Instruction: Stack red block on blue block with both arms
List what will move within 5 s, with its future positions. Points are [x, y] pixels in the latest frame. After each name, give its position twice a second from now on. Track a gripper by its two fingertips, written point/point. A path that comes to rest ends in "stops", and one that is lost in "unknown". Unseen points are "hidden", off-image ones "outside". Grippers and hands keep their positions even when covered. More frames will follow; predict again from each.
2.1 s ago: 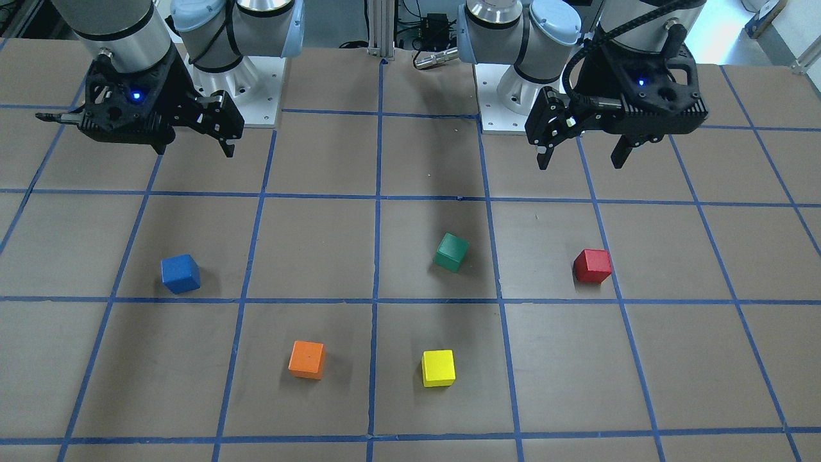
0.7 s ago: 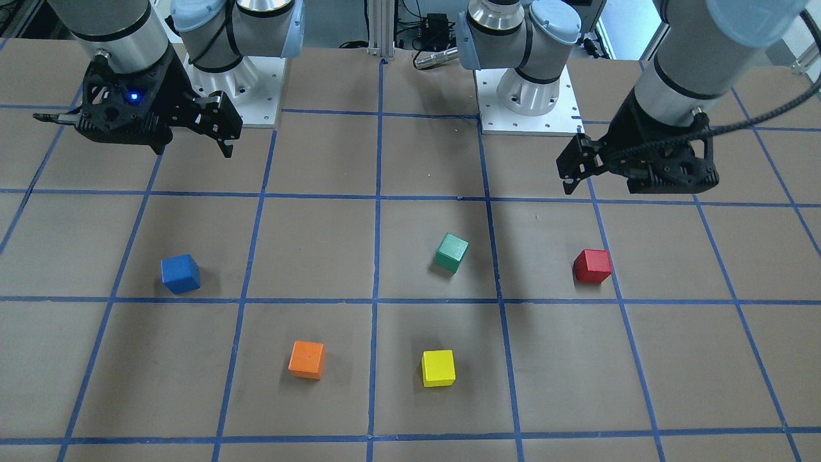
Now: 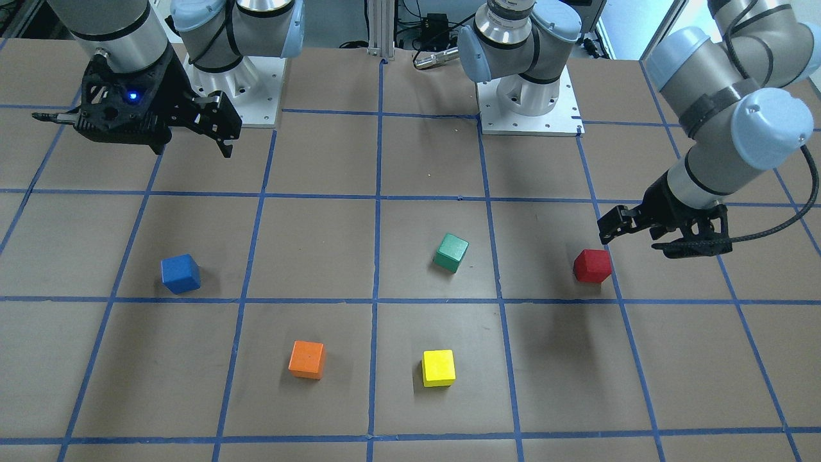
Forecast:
red block: [591, 266] [592, 266] [593, 267] [585, 267] [526, 265] [467, 263] [425, 262] hidden hidden hidden [371, 284]
robot's left gripper: [648, 235]/[602, 238] [628, 258]/[586, 256] [620, 268]/[580, 265] [608, 268]/[583, 266] [587, 263]/[562, 262] [498, 264]/[469, 265] [408, 262]/[378, 260] [389, 281]/[362, 279] [386, 285]/[359, 283] [406, 285]/[359, 281] [484, 267]/[430, 260]

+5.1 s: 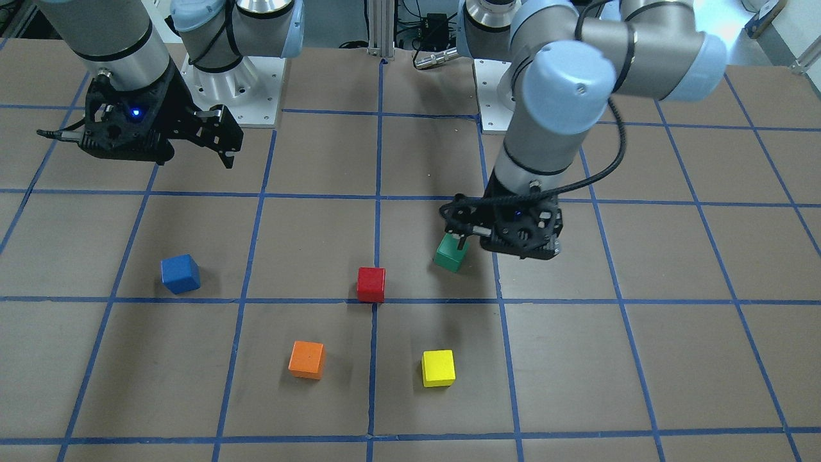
robot's left gripper: [518, 253]/[461, 244] [579, 176]/[518, 167] [598, 157]/[534, 153] [600, 156]/[537, 153] [596, 153]/[533, 150] stops
robot's right gripper: [229, 164]/[167, 161] [251, 199]/[191, 198] [299, 231]/[241, 233] [357, 258]/[304, 259] [378, 272]/[328, 272] [381, 281]/[332, 282] [391, 279]/[343, 281] [396, 276]/[350, 279] [393, 278]/[349, 279] [384, 282]/[356, 281] [366, 284]/[338, 282]

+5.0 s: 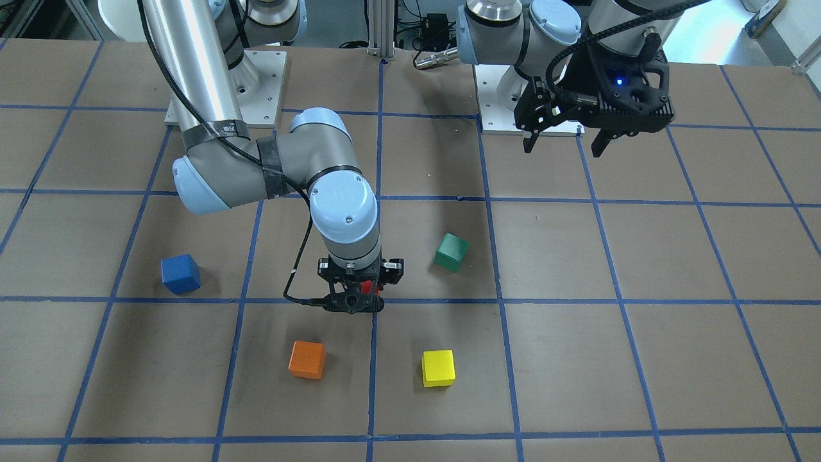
red block: [368, 282] [263, 270] [188, 256] [162, 257] [154, 266] [159, 267] [164, 267] [168, 264] stops
robot's right gripper: [366, 284]/[338, 282] [284, 269]/[253, 267] [204, 247]/[170, 247] [180, 244]/[145, 248] [173, 255]/[139, 260] [174, 261]/[142, 267] [181, 260]/[150, 266] [184, 258]/[154, 263] [188, 257]/[152, 263] [183, 242]/[129, 250] [170, 185]/[109, 189]

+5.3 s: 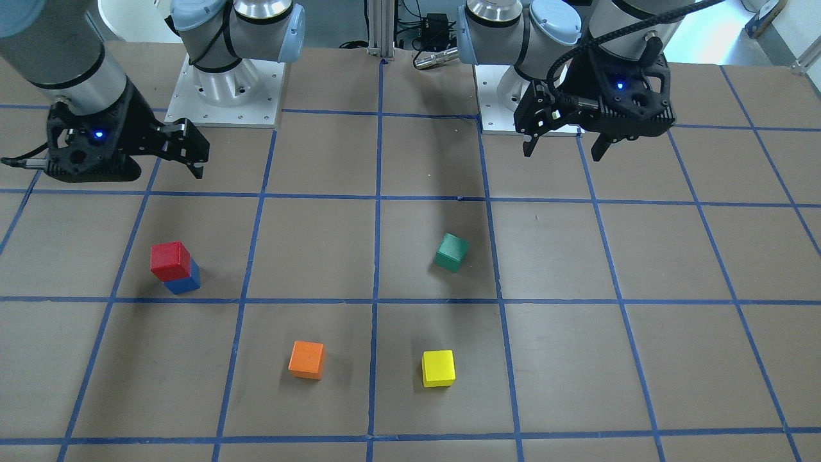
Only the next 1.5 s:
robot's right gripper: [198, 174]/[136, 176] [236, 170]/[175, 169] [234, 171]/[173, 164] [233, 168]/[172, 161]

